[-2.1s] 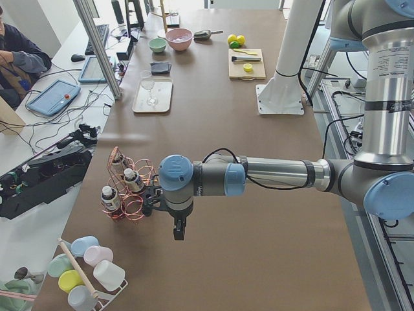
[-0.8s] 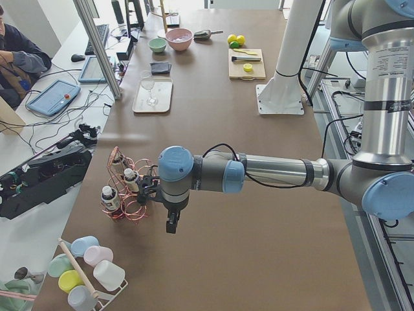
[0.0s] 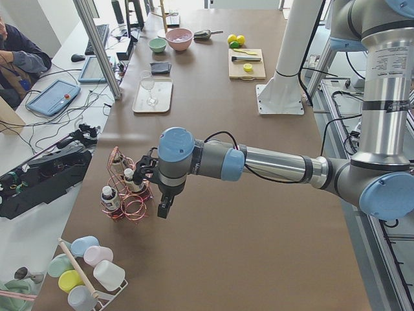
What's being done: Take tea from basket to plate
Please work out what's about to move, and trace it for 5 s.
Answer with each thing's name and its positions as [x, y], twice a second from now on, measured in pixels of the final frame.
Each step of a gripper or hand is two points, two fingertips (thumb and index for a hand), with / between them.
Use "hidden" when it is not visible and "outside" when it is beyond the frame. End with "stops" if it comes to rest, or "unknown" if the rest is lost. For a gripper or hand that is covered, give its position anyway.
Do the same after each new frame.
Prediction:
copper wire basket: [129, 188] [129, 188] [129, 188] [129, 188] [129, 188] [129, 188] [129, 188] [129, 188] [131, 188] [132, 188] [138, 173]
white-capped tea bottle: [121, 167] [121, 167] [121, 167] [121, 167] [121, 167] [121, 167] [121, 167] [121, 167] [122, 168] [123, 168] [127, 155]
white-capped tea bottle: [136, 184] [136, 184] [136, 184] [136, 184] [136, 184] [136, 184] [136, 184] [136, 184] [137, 183] [139, 182] [146, 167]
white-capped tea bottle: [112, 202] [112, 202] [112, 202] [112, 202] [112, 202] [112, 202] [112, 202] [112, 202] [114, 202] [117, 203] [123, 189]
left gripper: [161, 217]/[164, 211] [142, 200]/[154, 194] [122, 182]/[144, 178] [103, 166]/[134, 162] [101, 164]/[130, 161] [98, 163]/[127, 160] [98, 162]/[125, 160] [102, 163]/[124, 162] [106, 161]/[121, 160] [109, 159]/[116, 158] [114, 141]/[120, 141]

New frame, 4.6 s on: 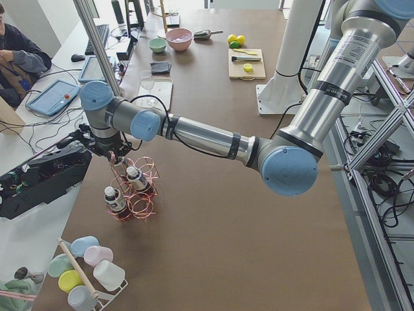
copper wire basket: [133, 188] [139, 171] [145, 155] [152, 136] [163, 119] [177, 106] [190, 94] [198, 90] [204, 86] stops
white-capped tea bottle: [123, 168] [128, 153] [133, 137] [138, 120] [148, 105] [164, 92] [178, 81] [187, 77] [194, 74] [196, 74] [198, 73]
white-capped tea bottle: [140, 181] [146, 165] [153, 149] [159, 131] [169, 115] [182, 103] [195, 91] [203, 86] [210, 83] stops
white-capped tea bottle: [117, 203] [124, 187] [131, 172] [140, 153] [151, 135] [165, 121] [179, 107] [187, 101] [194, 96] [195, 96] [197, 95]
left gripper: [109, 159]/[115, 158] [114, 139]/[120, 138] [119, 120]/[125, 119] [132, 99]/[139, 99] [149, 83]/[155, 83] [163, 71]/[168, 70] [176, 59]/[182, 59] [187, 56]/[192, 56] [195, 53]/[200, 53] [198, 53]/[202, 53] [200, 53]/[205, 53]
right gripper: outside outside outside outside outside outside outside outside [180, 19]/[189, 20] [180, 28]/[189, 29] [179, 37]/[189, 39]
human hand: [1, 52]/[0, 58] [1, 52]/[0, 58] [1, 52]/[0, 58] [1, 52]/[0, 58] [1, 57]/[0, 63] [1, 67]/[0, 74] [1, 77]/[0, 85] [4, 88]/[4, 95] [5, 96]/[7, 103] stops

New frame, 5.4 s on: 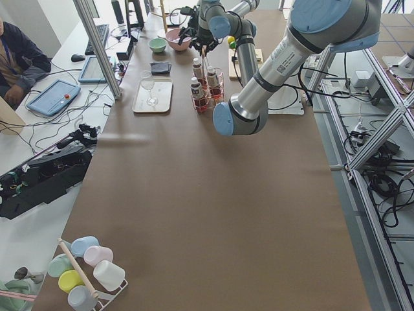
copper wire basket: [208, 86] [208, 86] [208, 86] [208, 86] [207, 86] [207, 86] [206, 85] [205, 83] [199, 84] [192, 85] [184, 87]
white-capped tea bottle: [199, 73] [199, 73] [199, 73] [199, 73] [198, 71] [196, 68] [190, 58] [182, 45] [172, 49] [160, 59] [150, 68]
white-capped tea bottle: [213, 82] [213, 82] [213, 82] [213, 82] [213, 82] [212, 82] [211, 81] [210, 80] [205, 81] [198, 82] [191, 85]
white-capped tea bottle: [198, 95] [198, 95] [198, 95] [198, 95] [198, 95] [198, 95] [197, 94] [195, 93] [189, 94] [182, 96] [174, 100]
left gripper: [202, 53]/[206, 53] [202, 53]/[206, 53] [202, 53]/[206, 53] [202, 53]/[206, 53] [202, 53]/[206, 53] [202, 53]/[206, 53] [202, 53]/[206, 53] [202, 53]/[206, 53] [194, 52]/[199, 52] [185, 51]/[190, 51] [175, 52]/[180, 52]
right gripper: [179, 43]/[190, 46] [185, 49]/[195, 51] [190, 54]/[200, 56] [192, 57]/[202, 60] [192, 57]/[200, 60] [190, 54]/[196, 56] [184, 44]/[189, 45] [175, 29]/[179, 30] [165, 33]/[169, 34] [154, 43]/[159, 44] [144, 53]/[149, 54]

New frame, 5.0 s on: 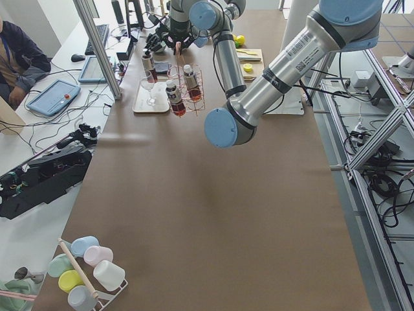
copper wire basket: [185, 86] [173, 109] [160, 132] [148, 153] [136, 175] [128, 188] [128, 189] [129, 188] stops
white-capped tea bottle: [192, 84] [180, 106] [167, 128] [156, 150] [144, 171] [136, 184] [135, 185] [135, 184] [138, 184] stops
white-capped tea bottle: [175, 98] [159, 121] [144, 144] [131, 167] [118, 189] [111, 203] stops
left gripper: [176, 51]/[181, 51] [158, 72]/[164, 72] [143, 96]/[149, 96] [131, 121]/[137, 121] [119, 147]/[126, 147] [112, 164]/[118, 164] [111, 167]/[117, 167] [110, 165]/[116, 164] [109, 163]/[116, 162] [107, 163]/[117, 162] [102, 164]/[122, 162]
right gripper: [144, 52]/[149, 54] [145, 57]/[151, 58] [146, 56]/[152, 59] [146, 50]/[153, 54] [146, 43]/[153, 49] [153, 34]/[158, 39] [169, 24]/[172, 27] [187, 18]/[189, 20] [196, 14]/[197, 17] outside outside
human hand: [10, 97]/[12, 105] [10, 97]/[12, 105] [9, 97]/[11, 105] [8, 97]/[10, 104] [7, 97]/[9, 104] [4, 88]/[5, 96] [1, 72]/[0, 80] [2, 59]/[0, 67] [2, 53]/[0, 60] stops

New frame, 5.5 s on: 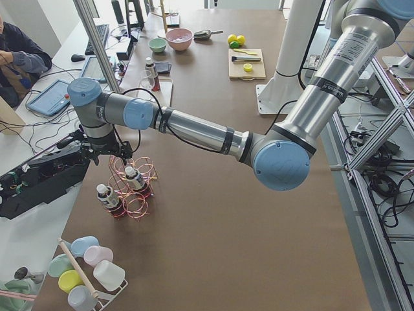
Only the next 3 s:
left gripper: [96, 165]/[125, 163] [105, 183]/[123, 181] [114, 202]/[121, 199] [127, 213]/[132, 209] [141, 223]/[146, 219] [144, 225]/[148, 220] [146, 226]/[150, 221]

